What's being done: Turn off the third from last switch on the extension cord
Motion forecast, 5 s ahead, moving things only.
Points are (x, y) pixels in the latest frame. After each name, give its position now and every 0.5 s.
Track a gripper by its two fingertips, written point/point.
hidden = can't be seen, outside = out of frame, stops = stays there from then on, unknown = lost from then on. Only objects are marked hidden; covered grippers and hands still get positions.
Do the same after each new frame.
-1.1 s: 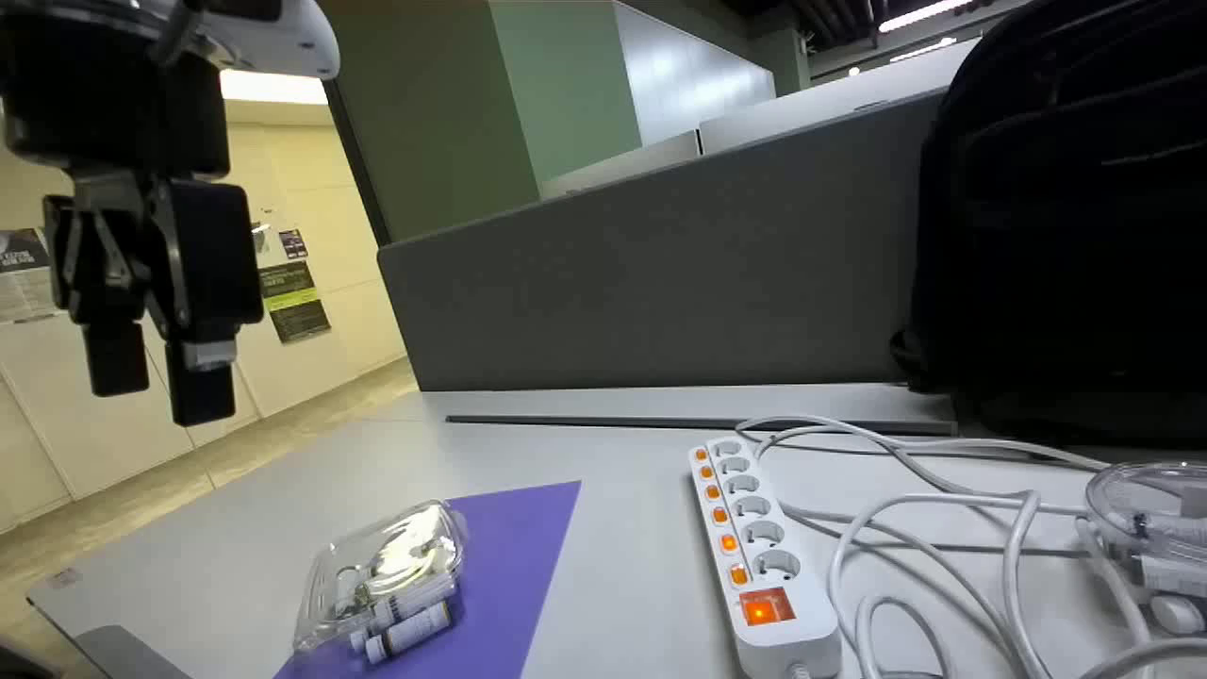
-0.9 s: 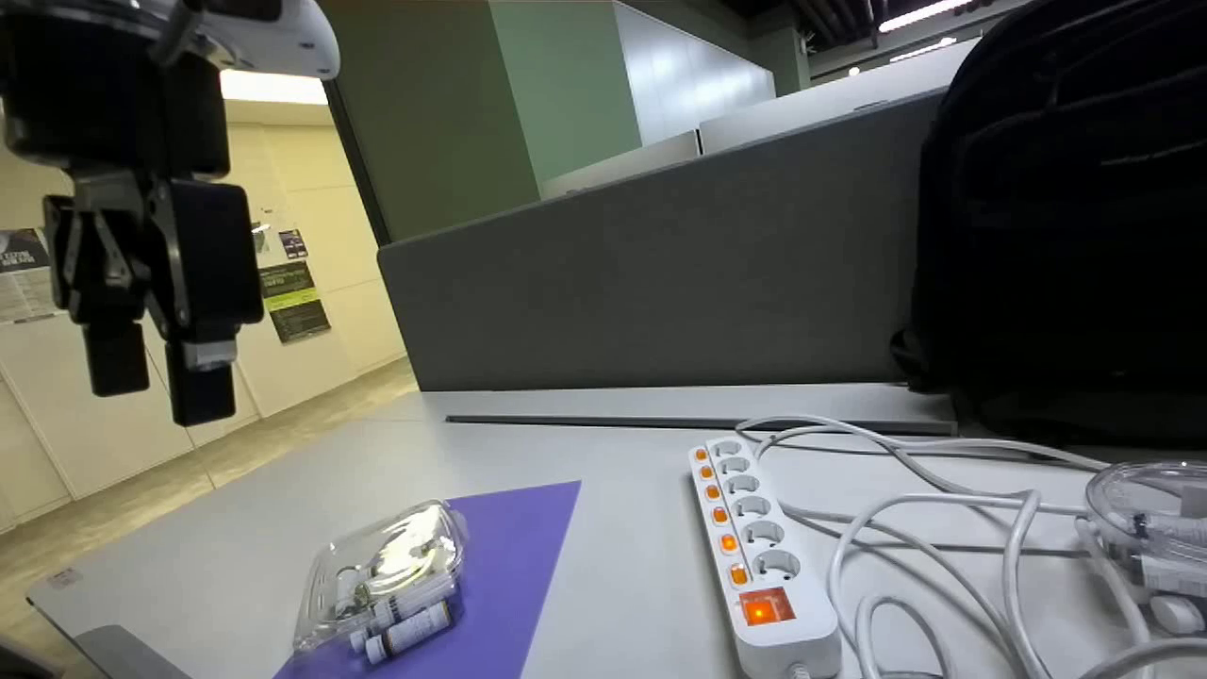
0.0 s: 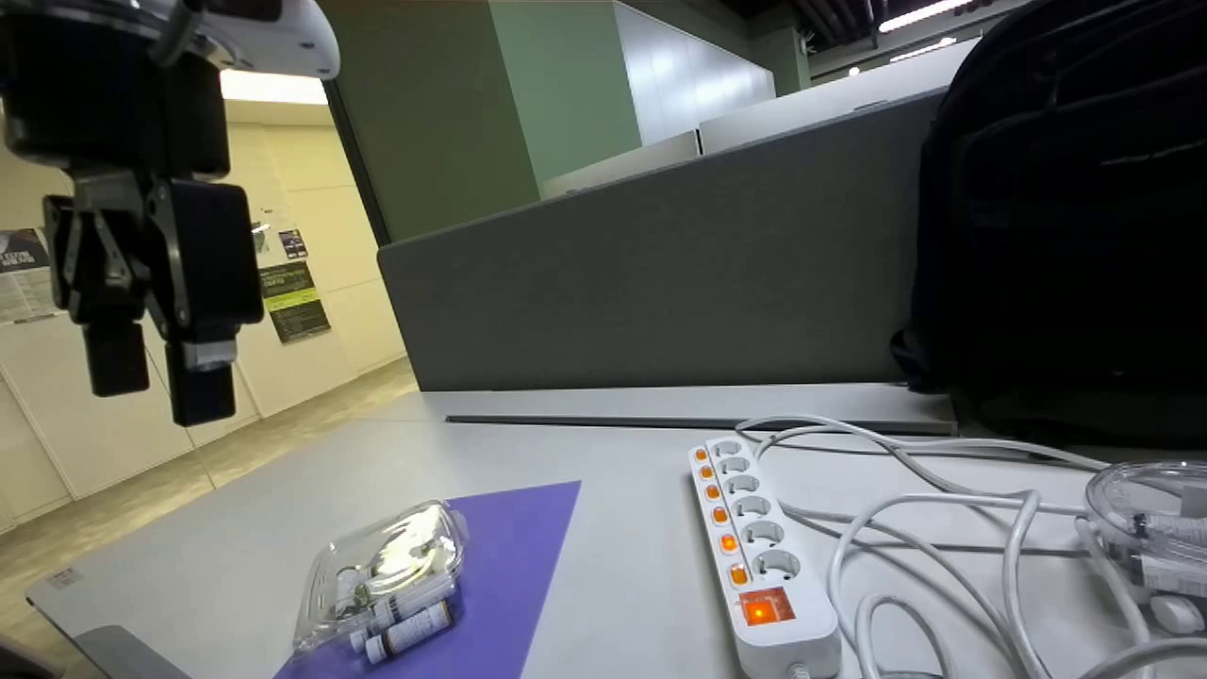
gripper: (210, 416)/(129, 391) (265, 405)/(178, 385) (488, 356)/(390, 359) (631, 356)/(552, 357) (654, 384)/(630, 379) (640, 398)/(639, 398) (652, 405)/(651, 405) (713, 461)/(713, 461) (743, 507)/(742, 507) (741, 509)/(740, 508) (735, 533)/(734, 533)

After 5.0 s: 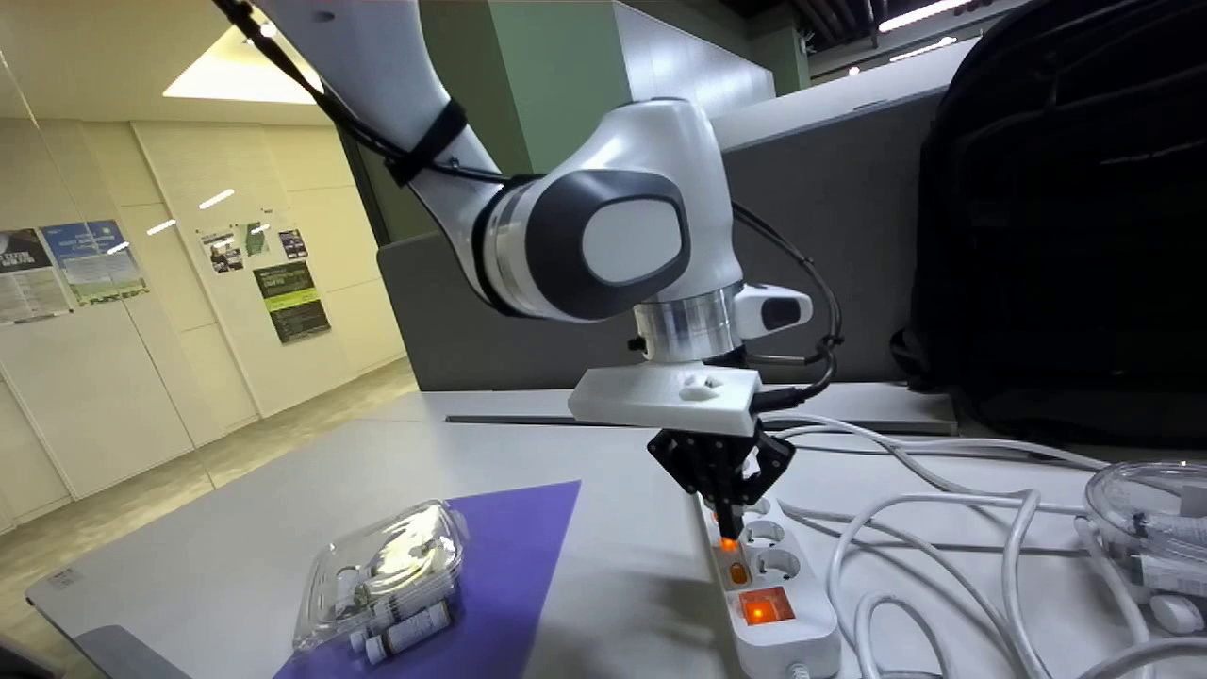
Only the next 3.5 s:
white power strip with orange switches: (760, 553) (760, 553) (760, 553) (763, 552) (769, 533) (737, 512) (698, 510) (694, 511)
gripper: (735, 533)/(734, 533) (732, 542)/(732, 542) (733, 544)/(732, 543) (734, 544)/(733, 544) (751, 531)/(750, 531) (728, 507)/(728, 506) (622, 498)/(621, 497) unknown

